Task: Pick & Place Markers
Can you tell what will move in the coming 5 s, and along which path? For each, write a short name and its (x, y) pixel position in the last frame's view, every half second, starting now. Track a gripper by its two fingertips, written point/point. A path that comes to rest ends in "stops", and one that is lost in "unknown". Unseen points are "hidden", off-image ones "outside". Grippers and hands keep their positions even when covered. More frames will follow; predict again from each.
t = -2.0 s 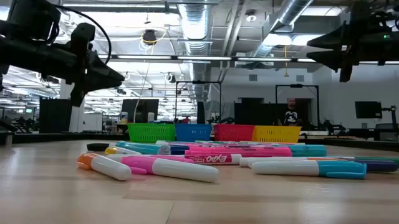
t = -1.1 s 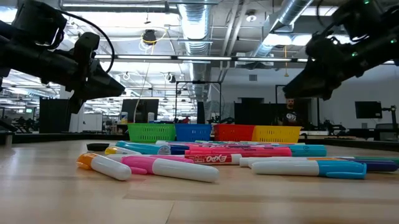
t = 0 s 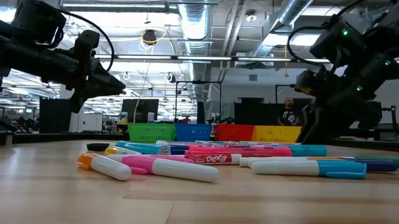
yellow highlighter: hidden hidden hidden hidden (265, 132) (258, 93) (260, 72) (270, 91) (273, 114) hidden hidden
robot's right gripper: (301, 151)/(296, 149) (302, 153)/(297, 150) (299, 151)/(296, 150) (298, 150)/(297, 150) (287, 139)/(286, 138) (272, 107)/(272, 107) (275, 60)/(275, 60) (285, 93)/(286, 92) (286, 118)/(286, 117) (286, 119)/(286, 118) (287, 116)/(288, 113)

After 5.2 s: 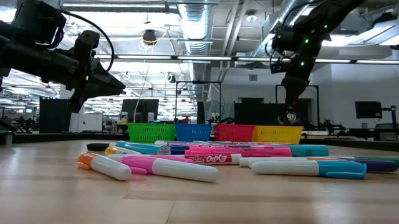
robot's left gripper: (123, 92)/(125, 88) (123, 92)/(125, 88) (123, 92)/(125, 88) (123, 92)/(125, 88) (123, 92)/(124, 88) (110, 90)/(107, 85) (105, 102)/(102, 98) stops
robot's right gripper: (286, 107)/(287, 105) (281, 84)/(282, 83) (270, 72)/(269, 72) (267, 65)/(265, 67) (263, 67)/(262, 71) (263, 103)/(263, 107) (271, 130)/(271, 132) (270, 131)/(271, 133) (264, 130)/(265, 131) (269, 142)/(269, 142) (276, 153)/(276, 152)

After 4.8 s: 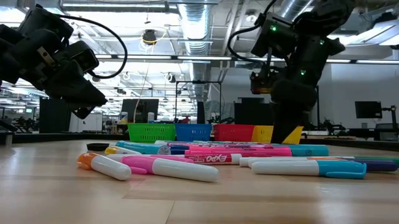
orange highlighter: hidden hidden hidden (255, 134) (232, 95) (191, 30) (181, 12) (182, 14) (206, 33) (261, 77) (272, 97)
robot's left gripper: (106, 102)/(102, 98) (106, 102)/(103, 98) (106, 102)/(103, 98) (106, 102)/(103, 98) (106, 102)/(103, 98) (106, 102)/(103, 98) (120, 64)/(116, 58) (124, 35)/(120, 29) (124, 35)/(120, 29) (124, 35)/(121, 29) (126, 37)/(123, 31)
robot's right gripper: (273, 148)/(273, 148) (275, 152)/(275, 152) (274, 152)/(274, 152) (273, 142)/(274, 142) (246, 99)/(247, 101) (196, 26)/(198, 30) (190, 19)/(192, 23) (190, 19)/(192, 23) (212, 43)/(213, 46) (273, 77)/(273, 76) (286, 99)/(286, 98)

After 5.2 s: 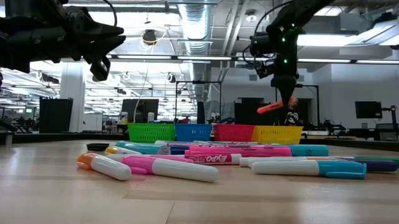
robot's left gripper: (126, 37)/(123, 31) (127, 38)/(124, 32) (129, 40)/(126, 35) (129, 40)/(126, 35) (124, 35)/(121, 29) (105, 22)/(98, 15) (109, 65)/(104, 59) stops
robot's right gripper: (285, 106)/(286, 105) (281, 108)/(282, 107) (282, 108)/(282, 107) (281, 109)/(281, 107) (273, 101)/(276, 100) (258, 81)/(260, 85) (280, 49)/(282, 56) (301, 126)/(299, 124) (300, 143)/(295, 141) (296, 151)/(291, 149) (295, 143)/(290, 141)

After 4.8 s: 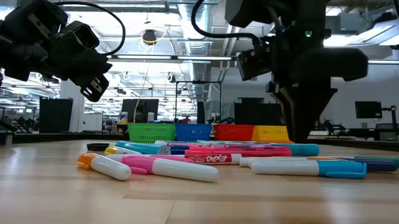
teal marker: (276, 149) (278, 150) (279, 150) (275, 138) (272, 126) (257, 105) (201, 46) (167, 12) (167, 13) (165, 12) (164, 11)
robot's left gripper: (110, 67)/(106, 61) (110, 67)/(106, 61) (110, 66)/(106, 60) (111, 67)/(106, 61) (111, 67)/(106, 61) (111, 67)/(106, 60) (111, 67)/(106, 61) (111, 66)/(106, 60) (113, 15)/(108, 7) (111, 11)/(105, 3) (112, 6)/(106, 1)
robot's right gripper: (298, 143)/(293, 141) (287, 143)/(283, 141) (287, 150)/(283, 148) (293, 162)/(289, 160) (302, 155)/(299, 154) (264, 113)/(262, 114) (188, 47)/(189, 50) (164, 15)/(166, 19) (163, 13)/(164, 17) stops

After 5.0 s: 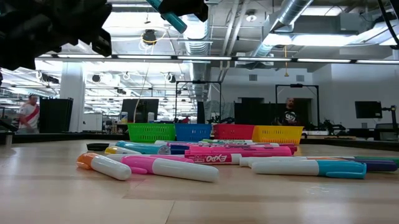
teal marker: (164, 11) (170, 23) (209, 67) (264, 93) (273, 108) (270, 113) hidden hidden hidden hidden hidden
robot's left gripper: (112, 6)/(106, 1) (123, 16)/(119, 11) (131, 34)/(129, 30) (132, 38)/(130, 34) (133, 41)/(132, 37) (133, 42)/(132, 37) (133, 42)/(132, 37) (133, 42)/(132, 37) (134, 47)/(133, 42) (129, 46)/(126, 40) (99, 32)/(93, 24)
robot's right gripper: (161, 11)/(162, 15) (169, 29)/(170, 32) (215, 77)/(216, 77) (269, 94)/(270, 94) (279, 114)/(279, 114) (273, 116)/(273, 116) (272, 116)/(272, 116) (272, 116)/(274, 116) (237, 72)/(239, 79) (222, 46)/(219, 58) (234, 54)/(233, 65)

